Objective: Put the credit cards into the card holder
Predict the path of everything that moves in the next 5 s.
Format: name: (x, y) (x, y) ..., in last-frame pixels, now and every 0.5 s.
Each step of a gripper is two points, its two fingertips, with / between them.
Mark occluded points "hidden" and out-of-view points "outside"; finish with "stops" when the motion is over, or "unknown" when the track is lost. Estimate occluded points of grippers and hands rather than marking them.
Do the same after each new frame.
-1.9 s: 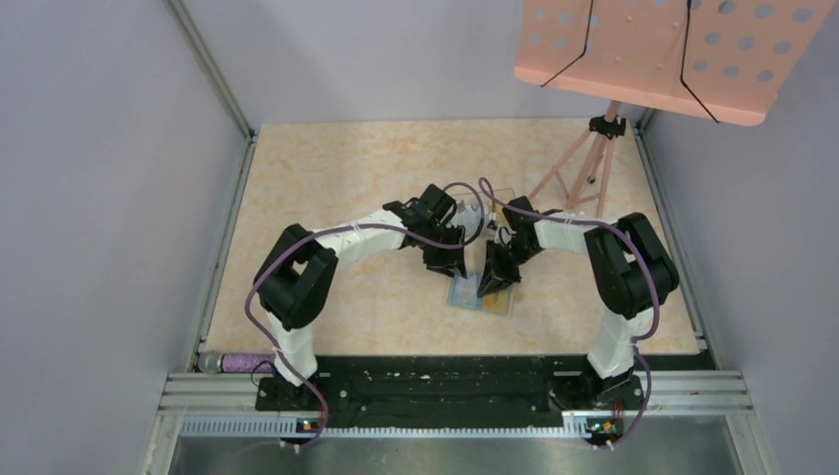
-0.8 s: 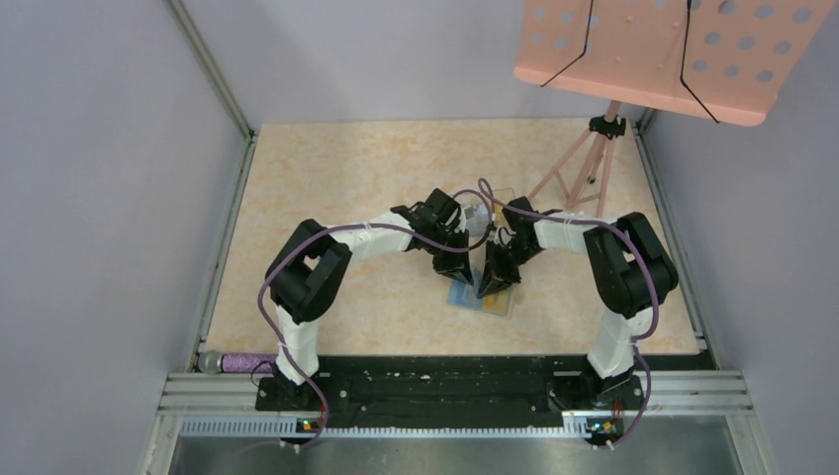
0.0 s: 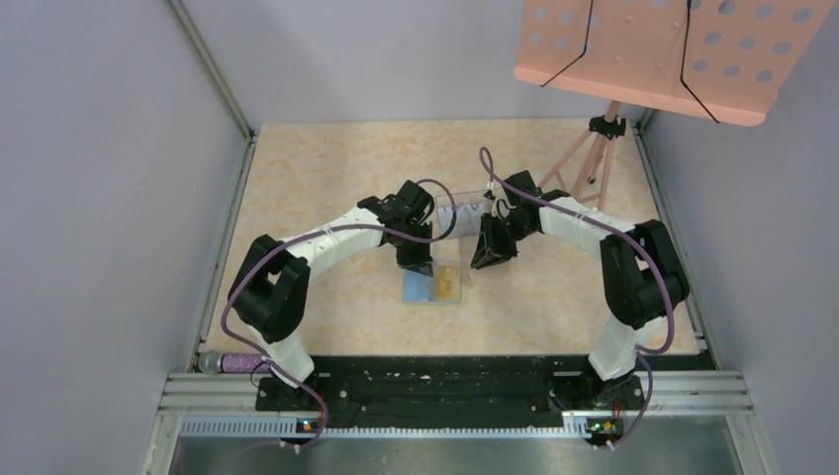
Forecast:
robot's left gripper: (431, 274)/(431, 274) (442, 271)/(452, 270) (468, 269)/(478, 267) (433, 199)/(438, 196) (449, 203)/(450, 203) (453, 219)/(453, 219) stops
robot's right gripper: (472, 266)/(476, 266) (476, 250)/(480, 251) (475, 228)/(485, 231) (466, 205)/(480, 209) (465, 213)/(479, 217) (464, 215)/(477, 219) (465, 216)/(475, 219) (458, 216)/(464, 219) (457, 217)/(464, 220) (466, 219)/(474, 221) (467, 219)/(475, 221)

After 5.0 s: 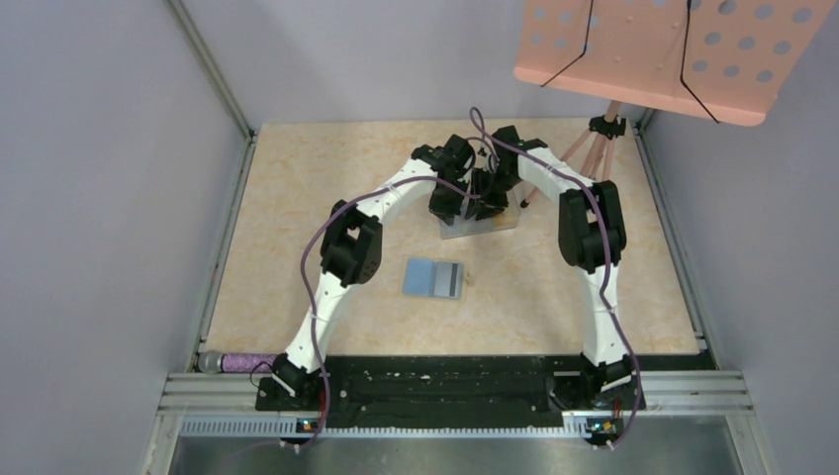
silver credit card: (469, 219) (469, 219) (469, 218) (469, 217) (466, 214) (463, 211) (463, 211) (464, 210) (466, 209) (469, 229) (472, 251)
robot's left gripper: (451, 225)/(451, 225) (454, 225)/(454, 225) (450, 228)/(450, 228) (451, 228)/(451, 228) (441, 221)/(455, 223) (407, 197)/(438, 191) (431, 203)/(449, 195) (443, 210)/(452, 207) (436, 213)/(449, 209) (412, 237)/(422, 233) (403, 278)/(412, 275)
robot's right gripper: (467, 219)/(476, 221) (463, 219)/(473, 221) (463, 214)/(466, 216) (454, 214)/(456, 216) (459, 218)/(459, 218) (466, 215)/(466, 215) (465, 215)/(468, 217) (466, 216)/(466, 216) (473, 204)/(473, 204) (477, 204)/(477, 204) (478, 254)/(478, 254)

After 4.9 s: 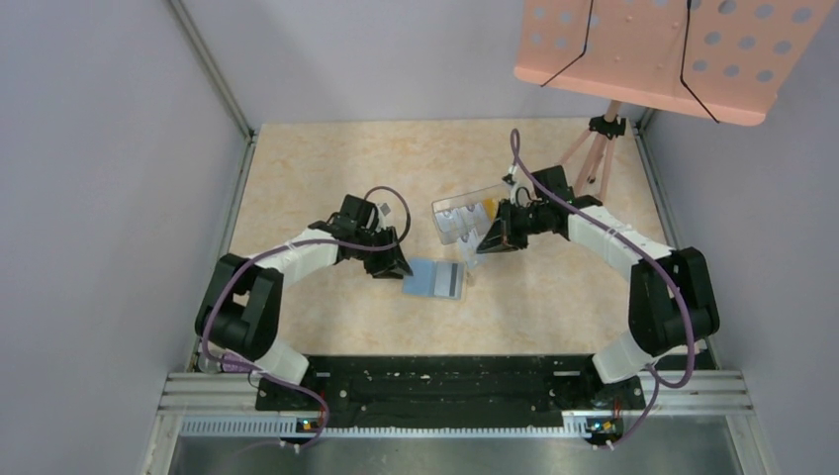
beige card holder with blue sleeves: (434, 278) (437, 278) (458, 278) (460, 277) (460, 277) (460, 277) (459, 276) (458, 274) (460, 275) (472, 279) (475, 278)
silver credit card: (472, 249) (475, 265) (473, 269) (469, 273) (466, 274) (465, 274) (463, 272) (458, 270) (458, 274) (469, 278) (472, 277)
robot's left gripper: (403, 276)/(412, 273) (407, 285)/(415, 282) (431, 289)/(434, 287) (433, 289)/(433, 289) (433, 289)/(433, 289) (433, 289)/(433, 289) (434, 289)/(434, 289) (434, 289)/(434, 289) (433, 288)/(433, 288) stops
robot's right gripper: (477, 250)/(478, 250) (479, 266)/(479, 266) (478, 269)/(478, 269) (473, 276)/(473, 276) (469, 278)/(469, 278) (469, 277)/(469, 277) (466, 272)/(466, 272) (460, 274)/(460, 274) (457, 279)/(461, 280) (459, 282)/(475, 283) (460, 270)/(485, 269)

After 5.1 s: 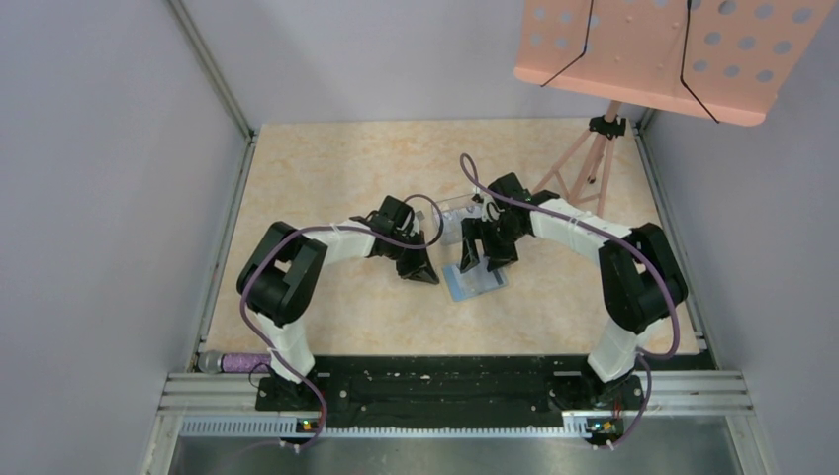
beige card holder with blue sleeves: (476, 278) (480, 281) (464, 291) (464, 290) (464, 289) (467, 289) (473, 290) stops
silver credit card: (473, 277) (467, 282) (451, 289) (450, 287) (451, 285) hidden hidden hidden hidden hidden hidden
robot's left gripper: (438, 282)/(438, 282) (447, 283)/(447, 283) (429, 278)/(439, 274) (421, 291)/(434, 283) (432, 282)/(444, 274) (445, 280)/(453, 275) (472, 282)/(480, 277) (486, 287)/(495, 281) (490, 287)/(490, 287) (479, 292)/(480, 292) (473, 278)/(476, 278)
robot's right gripper: (462, 270)/(487, 269) (464, 282)/(474, 282) (450, 289)/(458, 289) (450, 283)/(459, 284) (483, 294)/(483, 294) (482, 294)/(482, 294) (485, 293)/(485, 293) (505, 278)/(508, 278) (498, 272)/(500, 272) (492, 283)/(495, 283) (494, 289)/(495, 289)

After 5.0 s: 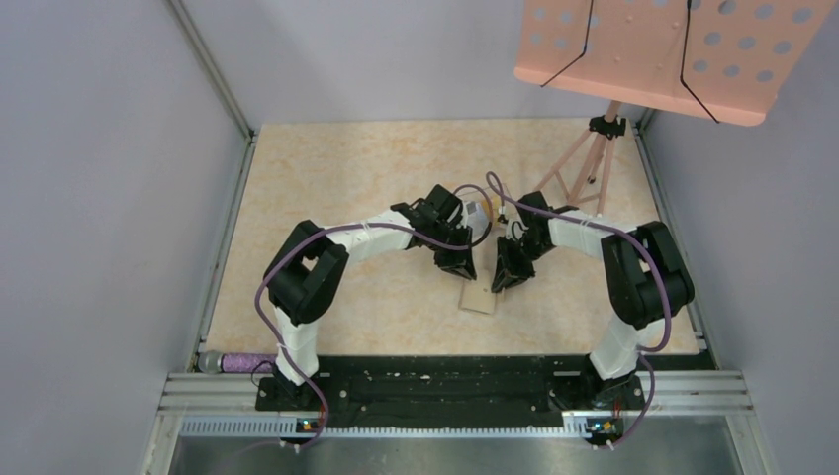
robot's left gripper: (472, 277)/(475, 277) (467, 240)/(470, 240) (445, 227)/(452, 226) (457, 256)/(460, 256) (476, 287)/(476, 287) (477, 287)/(479, 287) (490, 284)/(496, 283) (497, 283)/(502, 283) (487, 281)/(496, 281) (484, 284)/(493, 284) (478, 283)/(489, 283)
robot's right gripper: (494, 289)/(495, 289) (491, 287)/(493, 287) (490, 280)/(491, 280) (487, 274)/(488, 274) (490, 268)/(491, 268) (486, 274)/(487, 275) stops

